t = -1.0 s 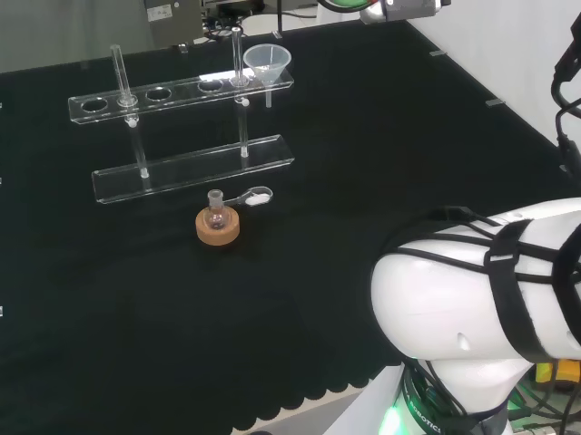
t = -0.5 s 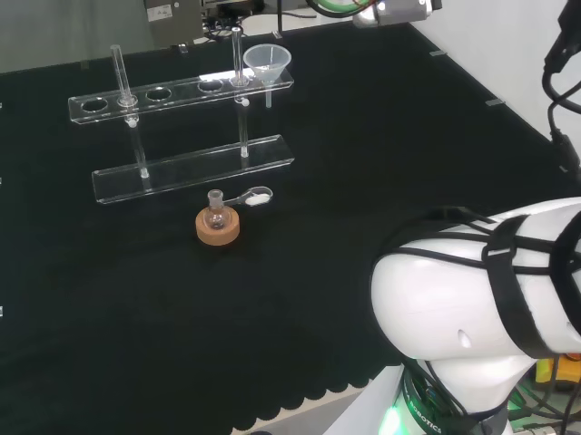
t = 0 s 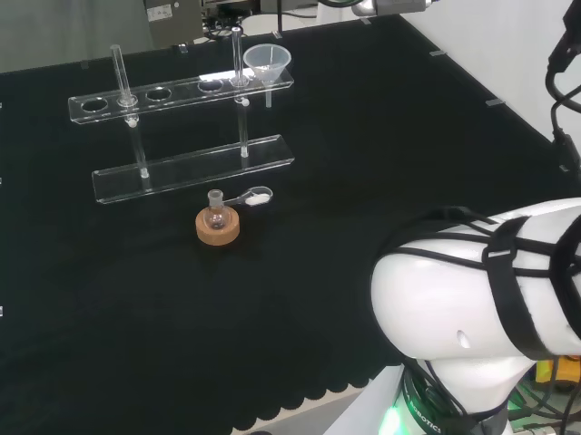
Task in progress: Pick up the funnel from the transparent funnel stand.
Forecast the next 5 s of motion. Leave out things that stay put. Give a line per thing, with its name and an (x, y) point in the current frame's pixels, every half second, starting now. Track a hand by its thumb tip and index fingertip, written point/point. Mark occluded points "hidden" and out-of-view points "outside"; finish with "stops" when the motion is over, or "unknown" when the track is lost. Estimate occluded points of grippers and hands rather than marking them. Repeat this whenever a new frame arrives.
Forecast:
white robot hand: outside outside outside outside (267, 34)/(271, 8) (264, 46)/(266, 17) (259, 61)/(261, 27) (255, 76)/(255, 38) (259, 81)/(255, 41) (264, 85)/(256, 43) (266, 86)/(257, 44)

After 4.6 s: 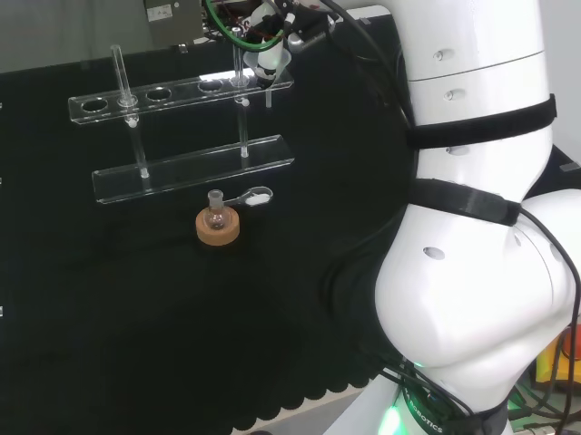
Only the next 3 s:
translucent plastic funnel: (268, 66) (268, 66) (268, 66) (269, 67) (268, 54) (271, 33) (279, 21)
white robot hand: (265, 85)/(256, 43) (266, 86)/(257, 44) (267, 86)/(258, 45) (268, 86)/(259, 46) (266, 74)/(259, 34) (269, 52)/(263, 14) (276, 41)/(270, 4)

